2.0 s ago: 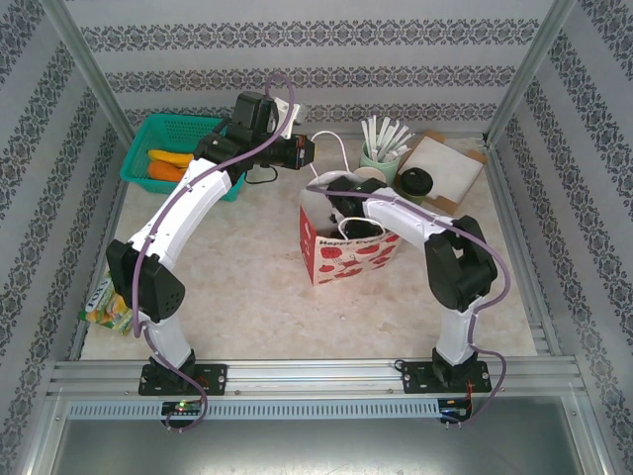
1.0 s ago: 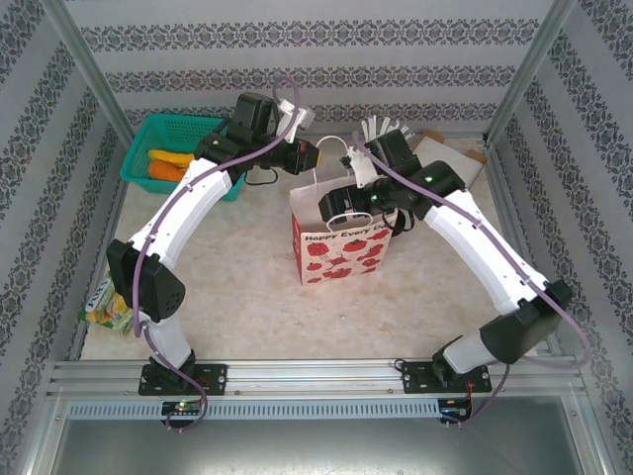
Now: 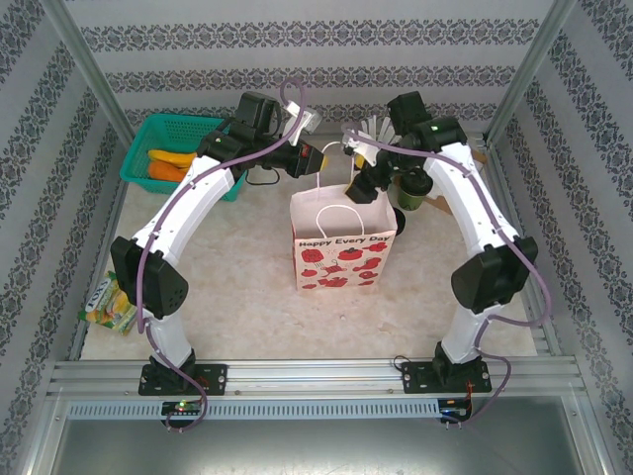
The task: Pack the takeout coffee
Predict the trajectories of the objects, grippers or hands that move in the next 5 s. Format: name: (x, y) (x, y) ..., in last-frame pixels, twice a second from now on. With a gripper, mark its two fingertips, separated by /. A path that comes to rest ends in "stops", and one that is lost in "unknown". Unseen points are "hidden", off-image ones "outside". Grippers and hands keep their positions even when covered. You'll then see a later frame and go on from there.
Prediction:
red and white paper bag: (342, 236) (342, 236) (340, 237) (318, 225) (302, 216) (308, 215) stops
robot's left gripper: (326, 162)/(326, 162) (326, 164)/(326, 164) (326, 164)/(326, 164) (297, 147)/(320, 157) (200, 139)/(239, 130) (182, 161)/(219, 145) (200, 173)/(235, 158) (209, 180)/(243, 166) (212, 184)/(245, 168) (211, 182)/(243, 165) (207, 180)/(239, 164)
robot's right gripper: (346, 194)/(355, 171) (344, 199)/(348, 183) (345, 199)/(345, 198) (337, 196)/(338, 195) (323, 188)/(324, 187) (329, 195)/(330, 194) (336, 196)/(337, 196) (321, 200)/(351, 198) (359, 176)/(397, 175) (417, 177)/(452, 188) (411, 193)/(442, 202)

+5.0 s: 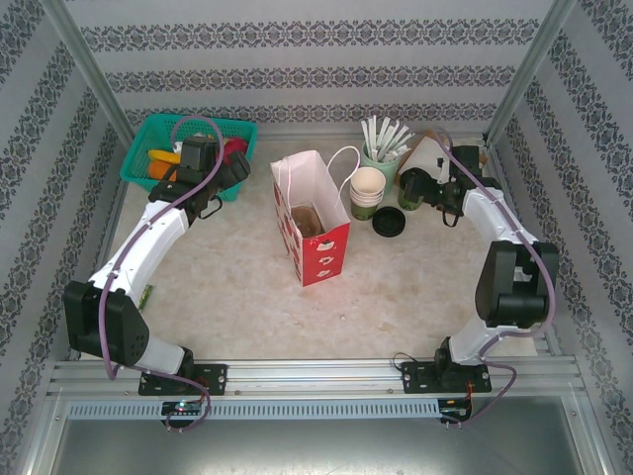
green coffee cup with black lid: (413, 188) (413, 188) (413, 189) (416, 197) (422, 213) (414, 230) (393, 242) (381, 250) (380, 253) stops
robot's left gripper: (207, 180)/(239, 164) (207, 178)/(239, 161) (206, 180)/(238, 162) (206, 181)/(238, 164) (213, 182)/(245, 166) (233, 182)/(265, 169) (223, 173)/(258, 161) (215, 170)/(251, 157) stops
robot's right gripper: (411, 193)/(442, 203) (406, 185)/(435, 193) (402, 179)/(430, 186) (404, 178)/(429, 185) (413, 197)/(438, 208) (411, 218)/(436, 231) (384, 229)/(410, 239) (367, 241)/(395, 249) (369, 243)/(401, 251) (364, 245)/(398, 252) (362, 246)/(396, 252)

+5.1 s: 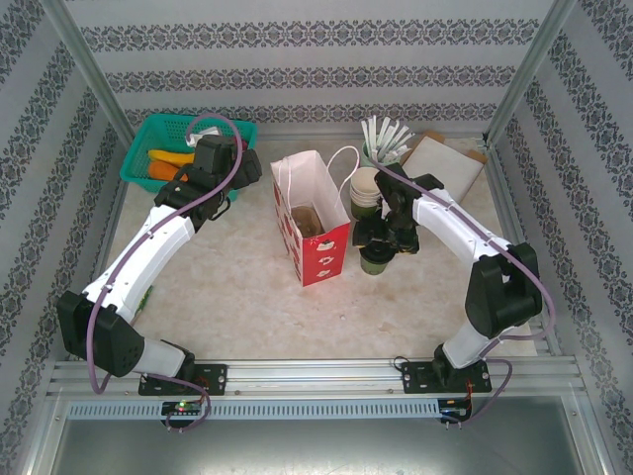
green coffee cup with black lid: (376, 254) (376, 255) (374, 256) (377, 258) (381, 259) (383, 259) (384, 259) (385, 258) (389, 253) (395, 250) (399, 250)
robot's left gripper: (212, 173)/(249, 161) (212, 174)/(249, 162) (210, 173)/(248, 162) (211, 174)/(248, 164) (210, 175)/(248, 164) (209, 175)/(247, 165) (210, 178)/(247, 168) (211, 173)/(247, 162) (224, 143)/(261, 141) (266, 133)/(290, 147) (284, 152)/(294, 160)
robot's right gripper: (362, 246)/(397, 252) (360, 245)/(396, 250) (358, 246)/(392, 252) (361, 252)/(396, 256) (364, 255)/(401, 257) (367, 257)/(404, 257) (369, 259)/(402, 259) (372, 257)/(404, 257) (376, 255)/(408, 254) (382, 253)/(415, 250) (387, 255)/(420, 251)

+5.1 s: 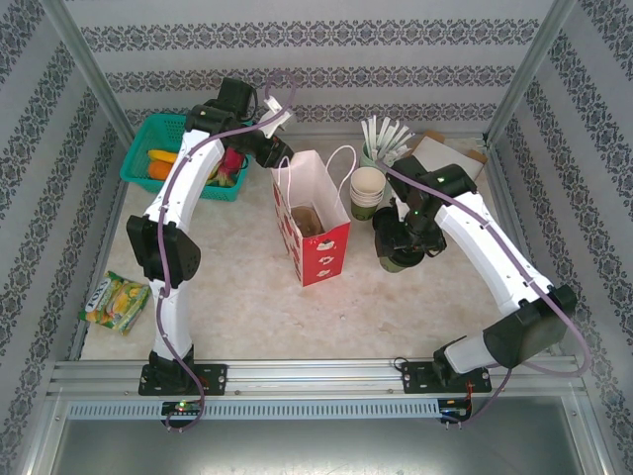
red and white paper bag: (311, 218) (316, 217) (318, 224) (316, 226) (316, 228) (316, 231) (316, 233) stops
brown cardboard cup carrier: (310, 228) (313, 230) (315, 237) (315, 239) (316, 240) (316, 242) (316, 244) (316, 244) (316, 244) hidden hidden
green coffee cup with black lid: (400, 250) (400, 240) (388, 212) (358, 201) (336, 208) (329, 214) (322, 221) (320, 224) (323, 224) (325, 229) (324, 237)
robot's left gripper: (286, 154)/(292, 160) (290, 163)/(291, 163) (292, 170)/(292, 170) (293, 175)/(294, 175) (293, 174)/(294, 174) (287, 172)/(300, 176) (279, 165)/(299, 169) (276, 184)/(290, 187) (273, 187)/(286, 190) (271, 188)/(284, 191) (263, 184)/(283, 189)
robot's right gripper: (387, 254)/(421, 251) (387, 245)/(422, 240) (386, 218)/(423, 212) (348, 208)/(383, 195) (330, 214)/(362, 200) (312, 223)/(343, 209) (310, 228)/(340, 216) (309, 229)/(340, 218) (317, 227)/(349, 215) (312, 234)/(342, 220) (308, 243)/(338, 229)

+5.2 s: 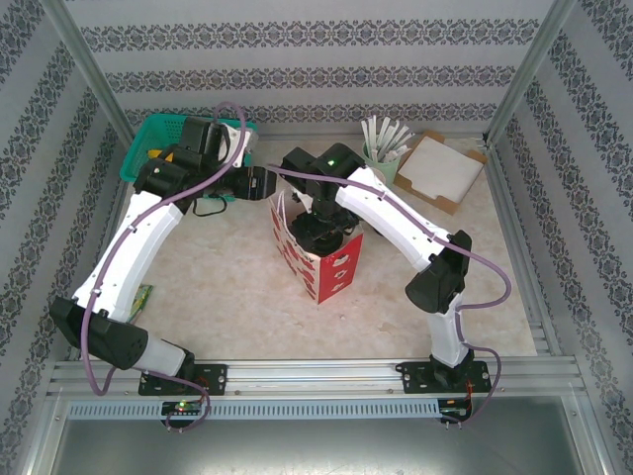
robot's left gripper: (251, 179)/(274, 184) (270, 172)/(289, 181) (278, 173)/(289, 182) (283, 179)/(285, 181) (283, 182)/(283, 182) (282, 179)/(282, 179) stops
robot's right gripper: (310, 247)/(339, 232) (312, 249)/(340, 232) (314, 251)/(342, 234) (315, 252)/(343, 235) (320, 252)/(348, 236) (323, 262)/(350, 245) stops

